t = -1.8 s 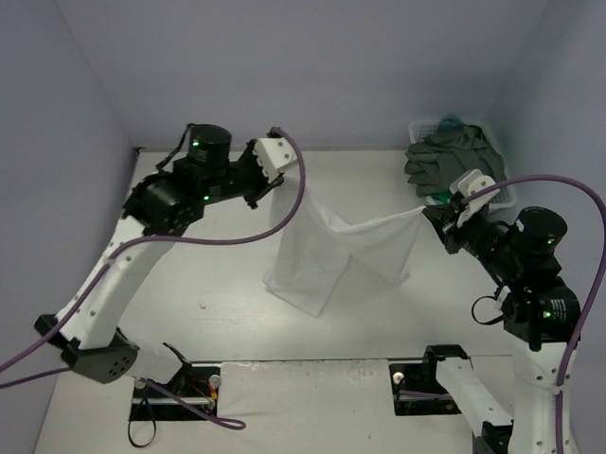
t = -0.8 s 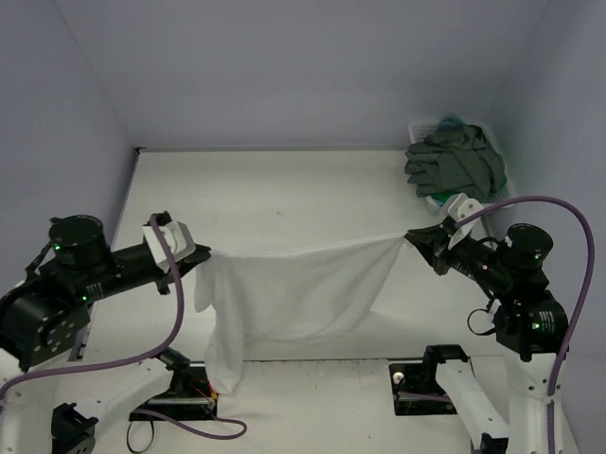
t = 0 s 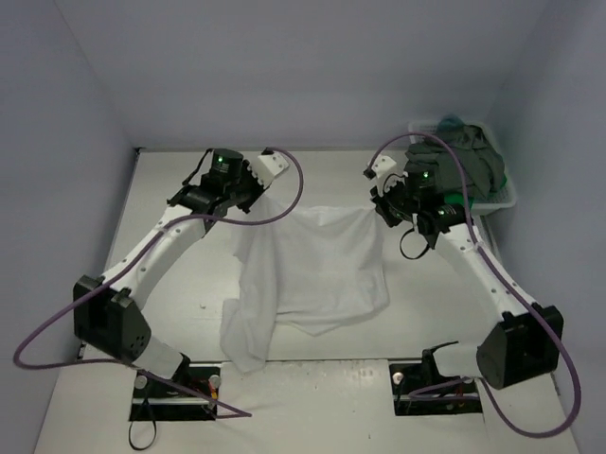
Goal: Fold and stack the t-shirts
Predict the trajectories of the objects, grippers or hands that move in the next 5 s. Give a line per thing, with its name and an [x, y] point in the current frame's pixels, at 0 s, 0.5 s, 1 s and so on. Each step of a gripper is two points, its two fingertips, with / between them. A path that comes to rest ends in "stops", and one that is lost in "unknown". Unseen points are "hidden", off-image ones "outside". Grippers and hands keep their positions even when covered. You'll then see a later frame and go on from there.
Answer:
white t-shirt: [303, 273] [296, 242] [295, 242] [299, 246] [301, 250] [301, 250] [301, 250] [301, 250] [301, 250] [301, 250] [293, 233]
robot's left gripper: [256, 192]/[256, 192] [249, 167]/[249, 167] [250, 172]/[253, 174] [256, 206]/[271, 220] [226, 176]/[242, 184] [237, 185]/[253, 190] [239, 195]/[255, 197] [247, 197]/[261, 198] [269, 203]/[272, 204] [260, 205]/[260, 205] [222, 166]/[222, 166]
robot's right gripper: [375, 212]/[375, 212] [371, 198]/[371, 198] [372, 200]/[372, 200] [383, 206]/[383, 206] [382, 216]/[382, 216] [380, 218]/[380, 218] [379, 218]/[379, 218] [378, 219]/[378, 219] [377, 217]/[377, 217] [378, 223]/[378, 223] [386, 217]/[386, 217]

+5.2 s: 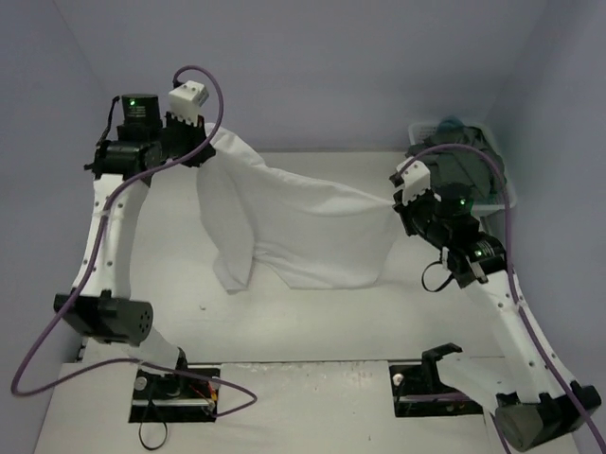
white t-shirt: [289, 223] [266, 226] [266, 243] [284, 270] [296, 282] [298, 264] [299, 259] [300, 255] stops
robot's left gripper: [213, 151]/[213, 151] [174, 169]/[174, 169] [137, 224]/[137, 224] [169, 211]/[169, 211] [205, 188]/[205, 188] [226, 186]/[226, 186] [234, 179]/[234, 179] [249, 172]/[249, 172] [236, 172]/[256, 183] [213, 148]/[238, 162] [215, 228]/[232, 253]
robot's right gripper: [393, 207]/[393, 207] [413, 193]/[413, 193] [435, 173]/[435, 173] [425, 214]/[425, 214] [401, 204]/[401, 204] [388, 202]/[388, 202] [387, 198]/[387, 198] [383, 200]/[383, 200] [385, 201]/[392, 198] [390, 191]/[395, 188] [387, 272]/[389, 267]

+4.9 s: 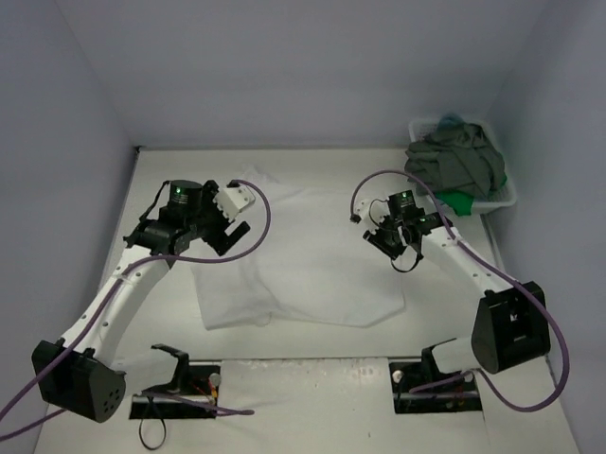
robot's left gripper: [216, 213]/[235, 237] [217, 245]/[233, 272] [219, 261]/[232, 288] [237, 282]/[242, 311] [241, 300]/[243, 328] [245, 302]/[247, 312] [248, 299]/[249, 306] [247, 299]/[248, 307] [248, 293]/[248, 293] [250, 281]/[250, 281] [252, 282]/[252, 282]
robot's right gripper: [382, 255]/[386, 251] [398, 292]/[400, 286] [400, 300]/[402, 292] [387, 283]/[390, 274] [380, 284]/[384, 274] [380, 283]/[383, 275] [390, 309]/[391, 299] [385, 307]/[384, 296] [379, 310]/[378, 299] [375, 319]/[372, 307] [363, 284]/[364, 273]

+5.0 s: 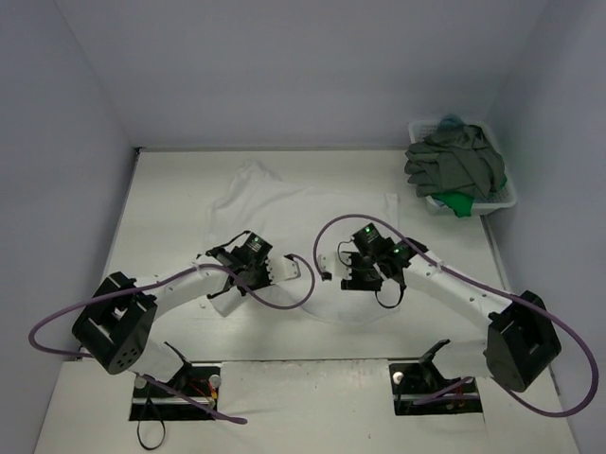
white t-shirt: [303, 247] [303, 246] [302, 240] [300, 238] [300, 238] [300, 238] [300, 238] [300, 238] [300, 238] [300, 237] [300, 231]
robot's left gripper: [252, 282]/[252, 282] [253, 280]/[253, 280] [252, 281]/[252, 281] [252, 283]/[252, 283] [252, 283]/[252, 283] [251, 283]/[251, 283] [251, 282]/[251, 282] [250, 283]/[250, 283] [250, 284]/[250, 284] [250, 284]/[250, 284] [246, 267]/[246, 267]
robot's right gripper: [363, 288]/[364, 277] [368, 262]/[368, 262] [363, 237]/[363, 237] [366, 245]/[374, 234] [353, 300]/[355, 287] [379, 309]/[381, 296] [384, 308]/[386, 295] [378, 304]/[380, 291] [382, 298]/[382, 297] [385, 290]/[385, 290] [383, 272]/[383, 272]

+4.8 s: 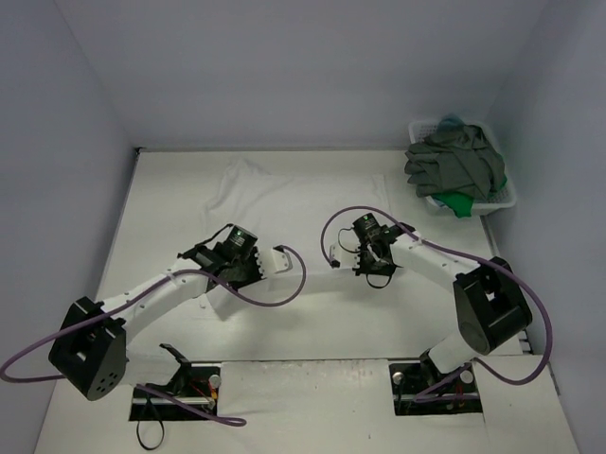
white t-shirt: [300, 234] [300, 227] [299, 223] [298, 220] stops
robot's left gripper: [246, 277]/[246, 277] [247, 259]/[247, 259] [248, 255]/[248, 255] [245, 250]/[245, 250] [250, 236]/[250, 236] [249, 228]/[249, 228] [249, 231]/[249, 232] [247, 221]/[251, 232] [245, 217]/[251, 230] [239, 194]/[249, 211] [236, 224]/[246, 240]
robot's right gripper: [383, 275]/[383, 275] [385, 262]/[385, 262] [383, 252]/[383, 252] [378, 241]/[378, 241] [382, 230]/[382, 230] [379, 218]/[379, 218] [378, 224]/[380, 217] [381, 225]/[386, 215] [384, 229]/[389, 219] [368, 220]/[374, 210] [362, 229]/[366, 222]

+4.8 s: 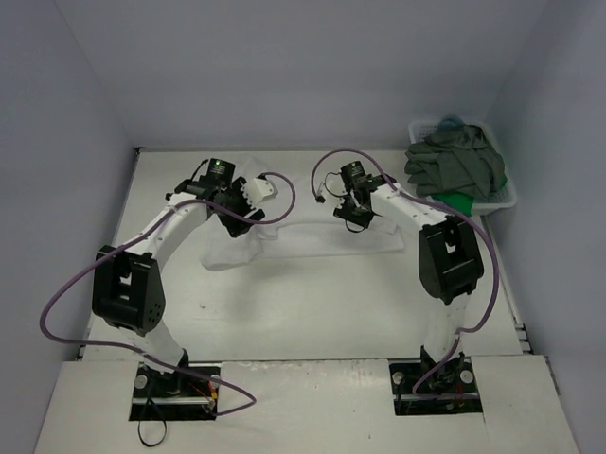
robot's left gripper: [236, 213]/[245, 230] [241, 240]/[250, 255] [249, 244]/[259, 256] [251, 247]/[259, 257] [253, 250]/[254, 251] [246, 233]/[246, 234] [238, 221]/[238, 221] [227, 217]/[228, 218] [227, 218]/[227, 218] [223, 219]/[223, 219] [203, 226]/[204, 226]
robot's right gripper: [362, 226]/[366, 218] [363, 232]/[367, 225] [366, 230]/[370, 223] [365, 234]/[370, 227] [364, 234]/[368, 228] [362, 235]/[366, 230] [361, 239]/[364, 234] [362, 243]/[365, 239] [361, 244]/[362, 244] [359, 250]/[360, 249] [358, 267]/[359, 265]

